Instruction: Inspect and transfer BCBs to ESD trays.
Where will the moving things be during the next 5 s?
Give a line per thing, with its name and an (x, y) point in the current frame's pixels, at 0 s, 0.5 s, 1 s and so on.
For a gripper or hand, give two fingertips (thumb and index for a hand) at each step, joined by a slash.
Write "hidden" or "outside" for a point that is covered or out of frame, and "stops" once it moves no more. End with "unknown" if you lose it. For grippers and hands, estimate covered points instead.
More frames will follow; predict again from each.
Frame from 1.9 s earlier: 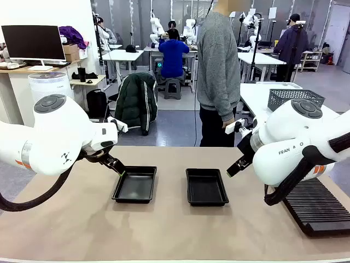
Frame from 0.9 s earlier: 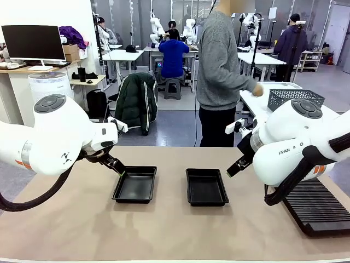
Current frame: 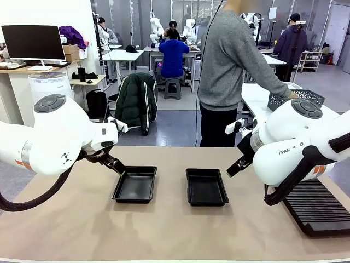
green circuit board: hidden hidden hidden (293, 81) (282, 70) (280, 64) (279, 63) (276, 68) (275, 70) (274, 70) (277, 76)
hand on the left: (297, 100)/(300, 104) (296, 101)/(298, 106) (300, 99)/(301, 102) (301, 77)/(300, 83) (288, 66)/(288, 71) (284, 65)/(285, 70) (283, 65)/(284, 70) (268, 74)/(270, 81) (266, 75)/(267, 80) (269, 73)/(267, 76) (277, 75)/(276, 78)
hand on the right: outside outside outside outside (250, 85)/(249, 90) (270, 64)/(274, 64) (275, 61)/(281, 61) (270, 69)/(282, 60) (268, 70)/(281, 60) (267, 70)/(279, 60) (272, 72)/(276, 73)

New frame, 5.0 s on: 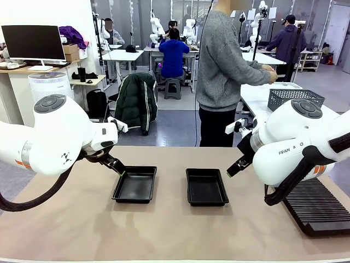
green circuit board: (277, 76) (282, 73) (283, 73) (283, 73) (284, 72) (286, 71) (288, 71) (288, 72) (287, 70) (282, 68) (279, 68)
hand on the left: (277, 75)/(276, 78) (285, 72)/(283, 77) (285, 72)/(283, 77) (285, 72)/(284, 77) (285, 72)/(286, 77) (285, 71)/(286, 76) (284, 72)/(286, 76) (284, 72)/(287, 76) (288, 69)/(287, 75) (285, 69)/(286, 72) (283, 73)/(287, 75)
hand on the right: (272, 72)/(276, 73) (274, 70)/(278, 71) (275, 70)/(278, 72) (275, 71)/(279, 72) (274, 68)/(279, 69) (271, 70)/(275, 69) (268, 71)/(272, 70) (268, 72)/(272, 71) (271, 71)/(276, 71) (274, 68)/(284, 63) (273, 68)/(286, 59)

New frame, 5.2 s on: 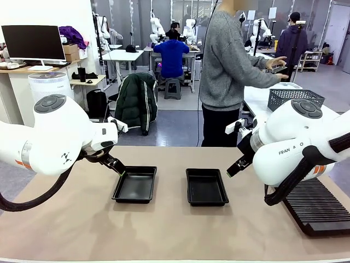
green circuit board: (279, 69) (280, 68) (279, 66) (263, 79) (252, 90) (254, 98) hidden hidden hidden hidden hidden
hand on the left: (282, 75)/(288, 77) (268, 77)/(272, 79) (269, 72)/(270, 77) (260, 80)/(258, 83) (235, 94)/(234, 98) (210, 109)/(209, 113) (193, 120)/(190, 123) (188, 123)/(185, 126) (188, 125)/(185, 128) (183, 130)/(180, 134) (183, 138)/(181, 141)
hand on the right: (272, 69)/(286, 58) (273, 69)/(286, 57) (272, 69)/(285, 56) (264, 77)/(269, 79) (257, 88)/(261, 92) (276, 98)/(281, 101) (300, 101)/(308, 104) outside outside (271, 113)/(276, 116) (262, 114)/(266, 117)
robot's right gripper: (246, 163)/(229, 174) (246, 163)/(229, 174) (246, 163)/(229, 174) (246, 163)/(229, 174) (246, 163)/(229, 174) (246, 163)/(229, 174) (246, 163)/(229, 174) (246, 163)/(229, 174) (246, 163)/(229, 174) (245, 162)/(229, 173) (250, 140)/(234, 152)

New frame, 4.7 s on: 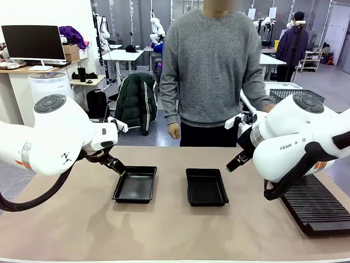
green circuit board: hidden hidden hidden hidden hidden hidden hidden hidden (297, 89) (293, 81) (289, 71)
hand on the left: (178, 135)/(176, 139) (187, 139)/(185, 143) (195, 143)/(193, 148) (227, 127)/(225, 132) (270, 95)/(268, 100) (293, 90)/(294, 93) (296, 99)/(298, 104) (296, 101)/(298, 107) (302, 91)/(303, 97) (299, 77)/(301, 82) (293, 68)/(295, 71)
hand on the right: (271, 113)/(276, 116) (256, 114)/(259, 118) (241, 115)/(242, 119) outside outside outside outside outside outside outside (253, 84)/(252, 88)
robot's right gripper: (245, 157)/(229, 168) (257, 125)/(242, 138) (278, 95)/(270, 111) (295, 89)/(302, 107) (310, 83)/(326, 100) (324, 80)/(341, 97) (326, 80)/(343, 97) (326, 80)/(343, 97) (318, 94)/(334, 110) (326, 113)/(342, 131) (320, 124)/(335, 142)

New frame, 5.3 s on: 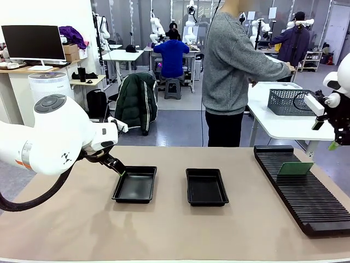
green circuit board: (289, 70) (287, 70) (285, 72) (283, 75) (284, 75) (283, 75) (282, 76) (283, 76) (282, 77) (282, 76) (284, 75)
hand on the left: (292, 67)/(295, 70) (290, 68)/(294, 71) (286, 70)/(289, 74) (275, 72)/(276, 78) (263, 85)/(262, 89) (270, 81)/(269, 85) (278, 78)/(276, 82) (282, 78)/(281, 81) (283, 78)/(281, 82) (283, 78)/(282, 82) (283, 74)/(285, 82)
hand on the right: (254, 83)/(253, 87) (275, 70)/(280, 68) (282, 68)/(292, 64) (276, 73)/(292, 64) (276, 76)/(293, 65) (275, 76)/(291, 67) (275, 75)/(286, 73) (277, 73)/(281, 73) (275, 74)/(279, 75) (274, 73)/(278, 74) (271, 72)/(275, 73)
robot's right gripper: (315, 131)/(329, 149) (306, 141)/(318, 159) (299, 150)/(309, 168) (295, 155)/(305, 173) (296, 159)/(303, 175) (296, 162)/(301, 173) (296, 164)/(299, 171) (297, 166)/(298, 168) (297, 167)/(298, 167) stops

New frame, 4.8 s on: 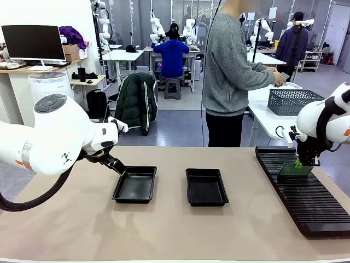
green circuit board: (296, 169) (296, 162) (302, 150) (313, 131) (320, 116) (326, 102) (331, 92) (332, 90) (332, 89) (332, 89) (318, 96)
green circuit board: (283, 76) (287, 73) (287, 72) (284, 72) (281, 73) (279, 75) (277, 84) hidden hidden hidden hidden
hand on the left: (283, 77)/(284, 83) (283, 70)/(287, 80) (285, 71)/(286, 78) (284, 74)/(285, 78) (276, 73)/(278, 79) (265, 72)/(270, 80) (256, 78)/(261, 86) (254, 80)/(257, 88) (251, 76)/(255, 83) (250, 75)/(255, 82) (259, 75)/(264, 81)
hand on the right: (273, 72)/(278, 73) (267, 72)/(272, 72) outside outside outside outside (276, 84)/(281, 83) (276, 88)/(280, 88) outside outside outside
robot's right gripper: (297, 166)/(298, 167) (297, 159)/(297, 160) (303, 146)/(303, 146) (314, 124)/(314, 124) (321, 109)/(322, 109) (329, 96)/(329, 96) (334, 85)/(334, 85) (334, 84)/(335, 84) (334, 84)/(335, 84) (334, 84)/(335, 84) (318, 90)/(318, 90)

